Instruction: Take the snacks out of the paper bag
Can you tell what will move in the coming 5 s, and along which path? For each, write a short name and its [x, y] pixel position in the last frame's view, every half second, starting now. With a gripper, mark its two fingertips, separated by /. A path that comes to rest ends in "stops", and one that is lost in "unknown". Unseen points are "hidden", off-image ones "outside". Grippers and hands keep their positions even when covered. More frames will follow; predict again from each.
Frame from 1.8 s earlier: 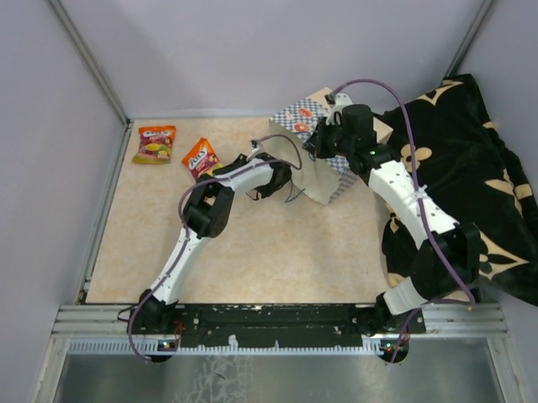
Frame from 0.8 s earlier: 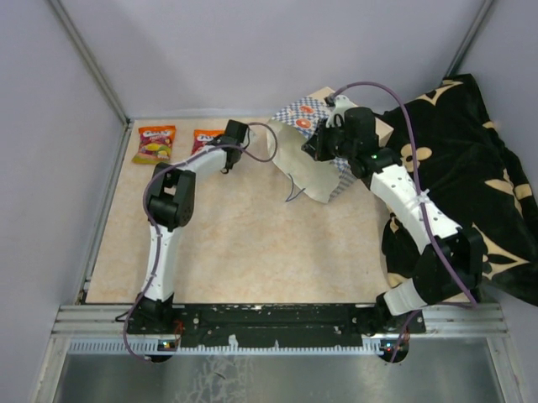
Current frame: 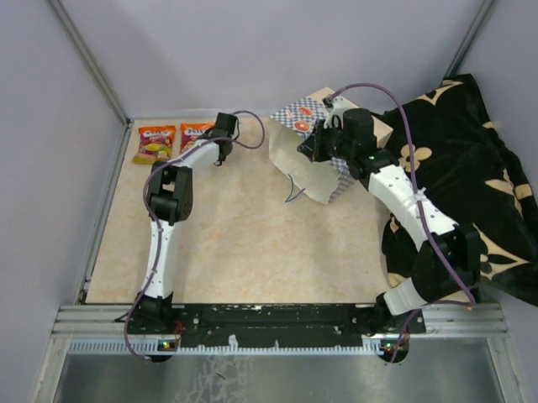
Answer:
green snack packet: hidden hidden hidden hidden hidden hidden [301, 154] [277, 156] [208, 176] [158, 198] [149, 210]
robot's left gripper: [205, 154]/[205, 154] [192, 147]/[214, 159] [251, 157]/[273, 161] [291, 169]/[303, 166] [301, 134]/[312, 132] [306, 138]/[314, 136] [294, 155]/[294, 155] [280, 148]/[280, 148] [198, 146]/[198, 146] [144, 188]/[144, 188] [156, 202]/[156, 202]
robot's right gripper: [299, 147]/[300, 147] [299, 148]/[299, 148] [299, 121]/[299, 121] [310, 121]/[311, 121] [312, 122]/[313, 122] [313, 125]/[314, 125] [314, 128]/[315, 128] [312, 124]/[312, 124] [309, 130]/[310, 130] [305, 137]/[306, 137] [295, 141]/[296, 141]

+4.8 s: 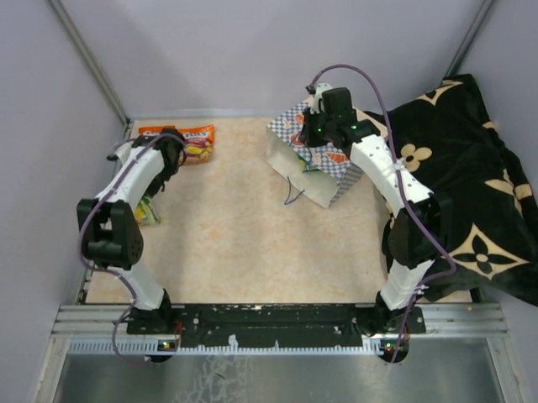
green snack packet: [144, 210] [161, 210] [177, 211] [185, 215] [187, 219] [185, 216] [175, 204] [161, 195] [149, 195] [148, 200] [144, 198]
robot's left gripper: [140, 196]/[140, 196] [191, 222]/[191, 222] [195, 212]/[206, 227] [239, 201]/[261, 209] [194, 208]/[215, 197] [175, 220]/[197, 206] [165, 208]/[184, 193] [147, 196]/[169, 188] [129, 202]/[155, 197] [169, 162]/[197, 160] [269, 186]/[280, 177]
robot's right gripper: [299, 140]/[299, 140] [293, 141]/[294, 141] [294, 144]/[294, 144] [295, 146]/[295, 146] [295, 156]/[295, 155] [293, 159]/[293, 159] [292, 161]/[293, 161] [288, 160]/[289, 160] [287, 162]/[287, 162] [288, 155]/[289, 155] [293, 132]/[294, 132]

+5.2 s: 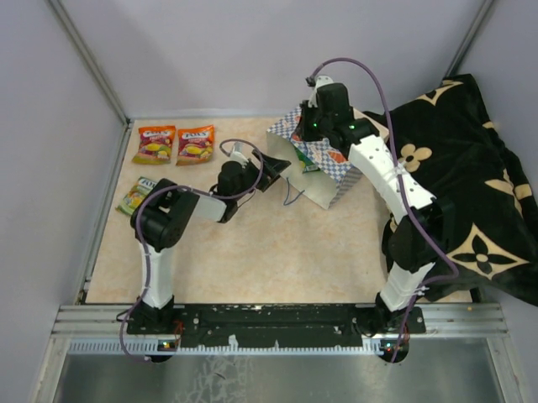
green snack packet: [310, 156] [310, 156] [309, 155] [289, 163] [267, 171] [246, 179] [203, 197] hidden [213, 215] stops
robot's left gripper: [280, 175]/[290, 163] [288, 164]/[299, 151] [300, 172]/[311, 158] [306, 168]/[306, 168] [283, 177]/[283, 177] [241, 177]/[241, 177] [212, 207]/[212, 207] [204, 223]/[204, 223] [213, 210]/[213, 210] [179, 224]/[204, 218] [194, 240]/[208, 226]
robot's right gripper: [296, 132]/[296, 132] [298, 138]/[299, 138] [300, 135]/[300, 135] [302, 137]/[302, 137] [309, 132]/[310, 132] [310, 139]/[311, 139] [311, 155]/[312, 155] [312, 161]/[312, 161] [310, 164]/[310, 164] [308, 167]/[309, 167] [308, 169]/[309, 169]

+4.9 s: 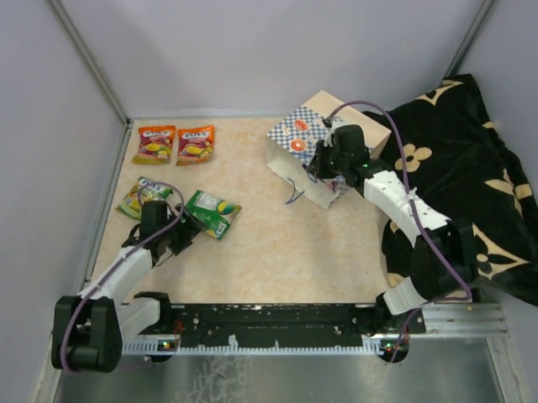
green snack packet: [213, 214] [212, 215] [176, 202] [178, 195] [204, 192] [219, 200] [221, 205] [218, 213] [214, 220] [213, 221] [204, 218]
robot's left gripper: [192, 241]/[207, 226] [203, 227]/[204, 225] [166, 183]/[166, 183] [176, 204]/[176, 204] [202, 195]/[202, 195] [229, 211]/[234, 215] [235, 201]/[259, 209] [224, 195]/[247, 195] [210, 196]/[234, 195] [201, 222]/[224, 225] [192, 224]/[217, 224]
robot's right gripper: [308, 169]/[309, 169] [308, 169]/[308, 169] [306, 172]/[306, 172] [303, 175]/[304, 175] [302, 178]/[303, 178] [302, 180]/[302, 180] [293, 169]/[293, 169] [301, 181]/[302, 181] [300, 183]/[301, 183] [299, 186]/[299, 186] [298, 188]/[298, 188]

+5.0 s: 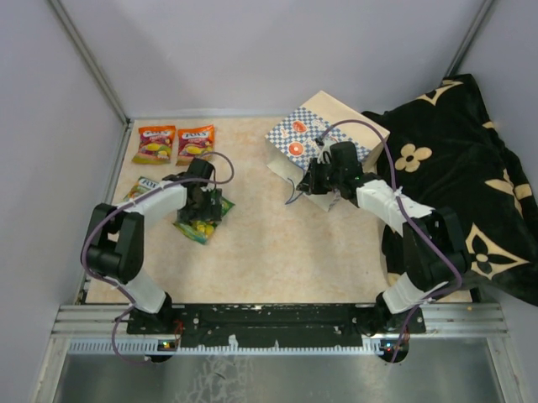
green snack packet: [203, 217] [188, 210] stops
purple snack packet: hidden hidden [324, 173] [324, 171] [324, 170] [324, 170] [324, 175] [280, 171] hidden hidden hidden
robot's left gripper: [191, 224]/[216, 223] [180, 217]/[201, 205] [232, 180]/[256, 178] [297, 178]/[305, 178] [307, 179]/[315, 172] [309, 174]/[319, 164] [311, 174]/[311, 174] [275, 164]/[275, 164] [222, 158]/[222, 158] [243, 177]/[243, 177] [252, 178]/[276, 190]
robot's right gripper: [298, 188]/[298, 188] [297, 189]/[297, 189] [296, 157]/[297, 157] [312, 144]/[312, 144] [317, 139]/[318, 139] [319, 139]/[319, 139] [321, 139]/[321, 139] [324, 137]/[324, 137] [321, 138]/[322, 138] [321, 145]/[321, 145] [320, 145]/[321, 145]

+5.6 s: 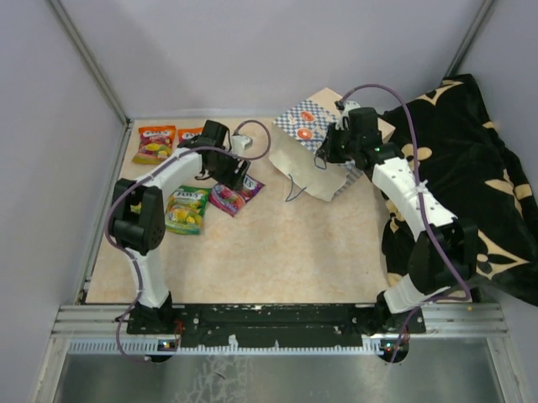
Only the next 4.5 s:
blue checkered paper bag: [330, 144] [330, 144] [330, 144] [330, 143] [332, 141] [334, 144] [335, 147] [330, 157] [330, 151] [331, 147]
purple snack packet: [236, 192] [236, 181] [234, 155] [228, 144] stops
purple snack packet: hidden hidden hidden hidden [346, 151] hidden hidden [333, 167] [303, 175] [266, 194]
robot's left gripper: [228, 181]/[242, 189] [229, 178]/[242, 182] [228, 151]/[243, 151] [226, 143]/[247, 145] [304, 126]/[316, 141] [327, 141]/[342, 148] [332, 151]/[343, 155] [328, 166]/[328, 166] [301, 165]/[301, 165] [255, 201]/[255, 201]
robot's right gripper: [318, 153]/[318, 153] [320, 152]/[320, 152] [322, 154]/[323, 154] [321, 151]/[322, 151] [327, 116]/[327, 116] [333, 156]/[333, 156] [331, 170]/[331, 171] [333, 173]/[333, 173] [344, 154]/[344, 154] [344, 145]/[344, 145]

